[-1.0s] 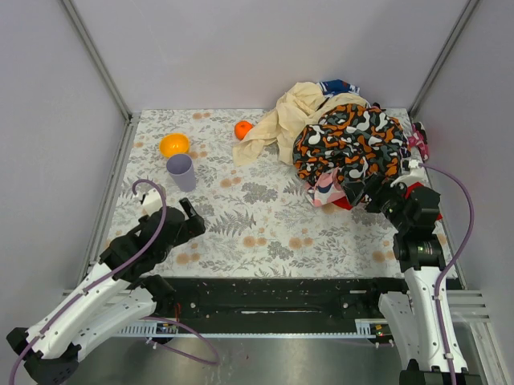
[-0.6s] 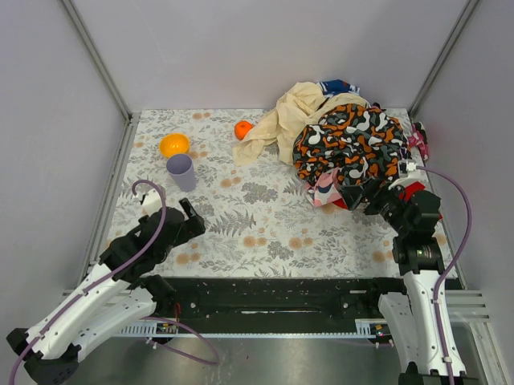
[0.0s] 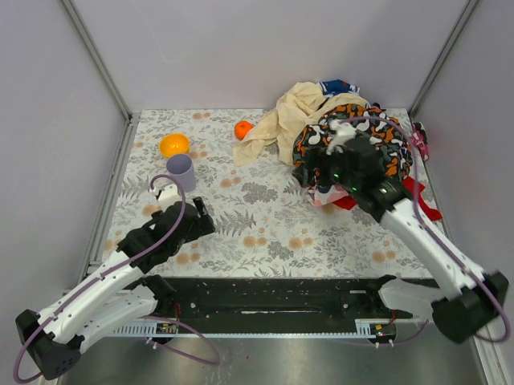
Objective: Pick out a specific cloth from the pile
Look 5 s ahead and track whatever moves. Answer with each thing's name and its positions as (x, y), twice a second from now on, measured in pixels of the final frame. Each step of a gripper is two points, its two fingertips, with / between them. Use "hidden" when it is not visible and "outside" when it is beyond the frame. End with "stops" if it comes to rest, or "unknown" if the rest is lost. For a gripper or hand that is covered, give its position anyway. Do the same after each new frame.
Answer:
red cloth: (366, 188) (366, 187) (363, 186) (362, 183) (363, 181) (365, 182) (361, 182) (209, 180) (200, 190) (244, 195) (256, 207)
orange and black camouflage cloth: (352, 147) (358, 145) (380, 140) (405, 142) (418, 148) (419, 150) (419, 151) (419, 152) (417, 152) (408, 147) (403, 139)
pink and navy patterned cloth: (331, 186) (332, 184) (338, 176) (354, 167) (372, 162) (373, 163) (373, 164) (372, 175) (373, 178) (377, 180) (376, 182)
cream cloth: (296, 120) (295, 120) (292, 120) (297, 118) (309, 118) (307, 120) (307, 120) (307, 120) (308, 120) stops
left gripper: (197, 199)/(211, 222) (191, 198)/(208, 220) (188, 197)/(206, 220) (233, 176)/(242, 201) (304, 143)/(306, 168) (335, 151)/(335, 173) (318, 154)/(317, 165) (218, 144)/(222, 159) (209, 145)/(212, 163) (243, 151)/(245, 166) (259, 185)/(257, 198)
right gripper: (295, 172)/(304, 187) (271, 163)/(281, 183) (307, 144)/(323, 145) (339, 130)/(354, 133) (357, 133)/(372, 136) (356, 136)/(371, 138) (356, 139)/(371, 140) (356, 141)/(371, 144) (358, 141)/(373, 145) (367, 133)/(382, 142) (366, 148)/(383, 160)

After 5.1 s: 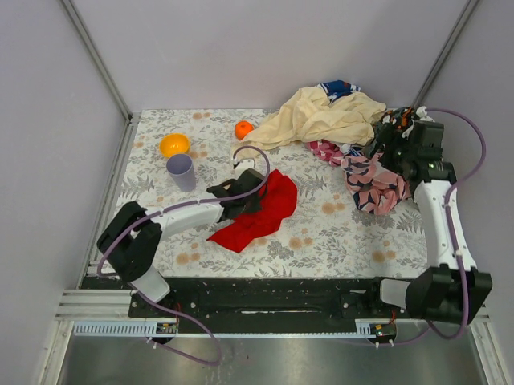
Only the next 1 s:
left gripper: (261, 195)/(259, 208) (263, 184)/(264, 209) (180, 169)/(199, 193)
right gripper: (365, 153)/(383, 165) (360, 164)/(377, 179) (363, 173)/(373, 192)

